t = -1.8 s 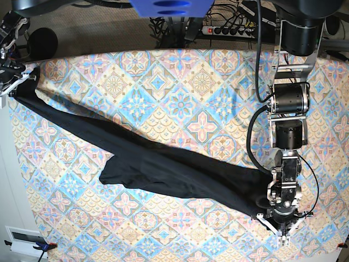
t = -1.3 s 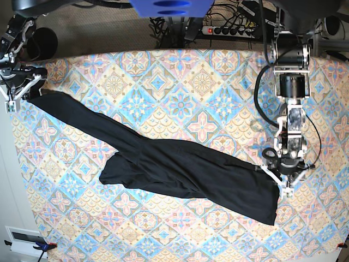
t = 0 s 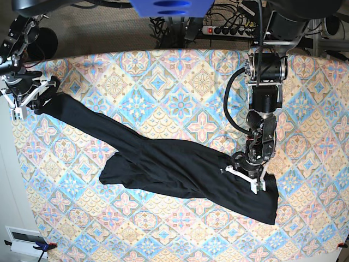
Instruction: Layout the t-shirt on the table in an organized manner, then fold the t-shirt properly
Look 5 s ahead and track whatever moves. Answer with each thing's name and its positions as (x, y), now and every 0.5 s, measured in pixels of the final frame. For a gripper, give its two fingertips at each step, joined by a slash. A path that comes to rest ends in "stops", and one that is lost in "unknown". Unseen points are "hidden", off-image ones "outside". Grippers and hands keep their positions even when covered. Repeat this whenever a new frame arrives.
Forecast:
black long-sleeved t-shirt: (173, 165) (180, 163) (194, 158) (212, 151) (223, 145) (228, 142) (230, 142) (231, 141) stops
robot's left gripper: (228, 173)/(227, 173) (245, 163)/(244, 163) (301, 135)/(301, 135) (316, 126)/(315, 126) (329, 106)/(329, 106) (320, 98)/(317, 98) (310, 100)/(302, 101) (304, 99)/(295, 100) (292, 91)/(283, 90) (243, 66)/(234, 63) (223, 74)/(214, 70)
robot's right gripper: (38, 104)/(37, 104) (38, 104)/(38, 104) (41, 104)/(41, 104) (44, 94)/(44, 94) (99, 68)/(99, 68) (133, 75)/(132, 75) (201, 77)/(201, 78) (238, 70)/(238, 70) (237, 98)/(233, 111) (177, 112)/(172, 121) (181, 112)/(176, 122)

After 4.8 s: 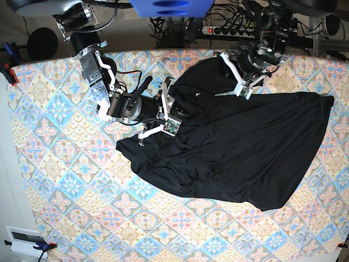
black long-sleeved t-shirt: (232, 139) (232, 139) (237, 143) (239, 144) (239, 144) (239, 144) (239, 144) (237, 143) (229, 143) (223, 137) (218, 130)
robot's left gripper: (229, 74)/(220, 70) (220, 74)/(218, 74) (279, 85)/(277, 85) (298, 92)/(297, 93) (298, 91)/(297, 91) (298, 91)/(297, 91) (298, 91)/(297, 91) (297, 89)/(296, 89) (297, 89)/(296, 89) (296, 94)/(295, 94) (305, 91)/(304, 91)
robot's right gripper: (181, 112)/(177, 122) (178, 113)/(173, 122) (173, 112)/(168, 121) (169, 111)/(165, 120) (180, 97)/(177, 110) (186, 106)/(182, 119) (184, 112)/(180, 125) (179, 122)/(178, 122) (131, 122)/(131, 123) (120, 77)/(120, 78) (111, 74)/(108, 80)

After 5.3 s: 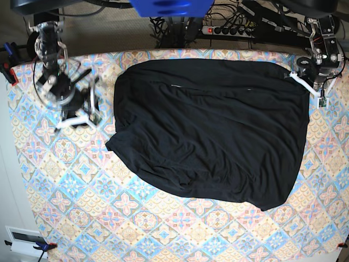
black long-sleeved t-shirt: (214, 127) (214, 127) (214, 127) (214, 127) (214, 127) (205, 129) (193, 133) (193, 134) stops
robot's left gripper: (305, 91)/(304, 91) (304, 92)/(303, 92) (304, 92)/(303, 92) (304, 92)/(303, 92) (304, 92)/(303, 92) (302, 94)/(301, 94) (302, 94)/(301, 94) (287, 79)/(286, 79) (287, 55)/(286, 54) (284, 55)/(283, 54) (295, 85)/(294, 84)
robot's right gripper: (95, 113)/(88, 121) (109, 133)/(102, 139) (116, 120)/(108, 126) (120, 117)/(111, 123) (126, 121)/(124, 122) (90, 119)/(89, 119) (57, 103)/(57, 103) (58, 101)/(56, 101) (58, 101)/(56, 101) (56, 109)/(50, 110) (69, 110)/(62, 113)

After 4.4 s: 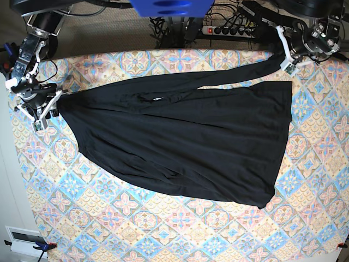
robot's left gripper: (278, 52)/(277, 51) (299, 74)/(298, 73) (290, 125)/(289, 125) (282, 109)/(280, 108) (283, 100)/(276, 99) stops
robot's right gripper: (56, 111)/(50, 112) (68, 111)/(62, 114) (69, 108)/(63, 110) (71, 98)/(65, 100) (81, 95)/(73, 99) (91, 86)/(84, 93) (96, 77)/(88, 89) (90, 84)/(84, 93) (77, 100)/(77, 100) (66, 109)/(66, 110) (64, 126)/(63, 126)

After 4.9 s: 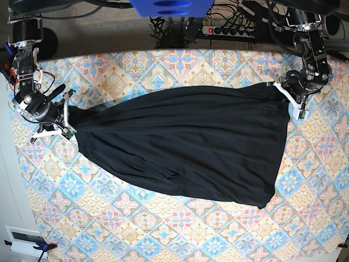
black long-sleeved t-shirt: (193, 141) (191, 140) (190, 140) (190, 140) (191, 139) (192, 135) (193, 128) (194, 124) stops
robot's left gripper: (282, 100)/(277, 99) (294, 96)/(289, 96) (280, 85)/(269, 84) (279, 89)/(268, 89) (269, 91)/(268, 91) (299, 88)/(298, 88) (310, 92)/(310, 92) (313, 85)/(313, 85) (313, 84)/(303, 84) (290, 85)/(280, 84) (280, 89)/(279, 89)
robot's right gripper: (64, 127)/(64, 128) (74, 120)/(74, 120) (82, 118)/(82, 118) (82, 118)/(82, 118) (85, 119)/(84, 120) (93, 96)/(92, 96) (87, 74)/(87, 74) (80, 77)/(80, 77) stops

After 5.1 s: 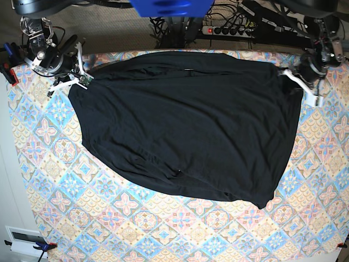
black long-sleeved t-shirt: (193, 123) (193, 127) (194, 132) (194, 131) (194, 129) (194, 129) (194, 129) (194, 131) (193, 136) (193, 141) (192, 147)
robot's left gripper: (285, 94)/(284, 94) (305, 133)/(304, 133) (308, 123)/(307, 123) (308, 100)/(307, 100) (309, 82)/(301, 83) (304, 73)/(295, 75) (297, 72)/(288, 74) (285, 77)/(284, 77) (303, 106)/(303, 106) (300, 133)/(299, 133) (296, 147)/(295, 148)
robot's right gripper: (80, 77)/(80, 77) (78, 82)/(77, 82) (77, 81)/(77, 81) (78, 81)/(78, 81) (81, 78)/(81, 78) (82, 78)/(81, 79) (81, 81)/(81, 82) (81, 81)/(81, 81) (81, 85)/(81, 85) (74, 107)/(74, 108) (72, 111)/(72, 112)

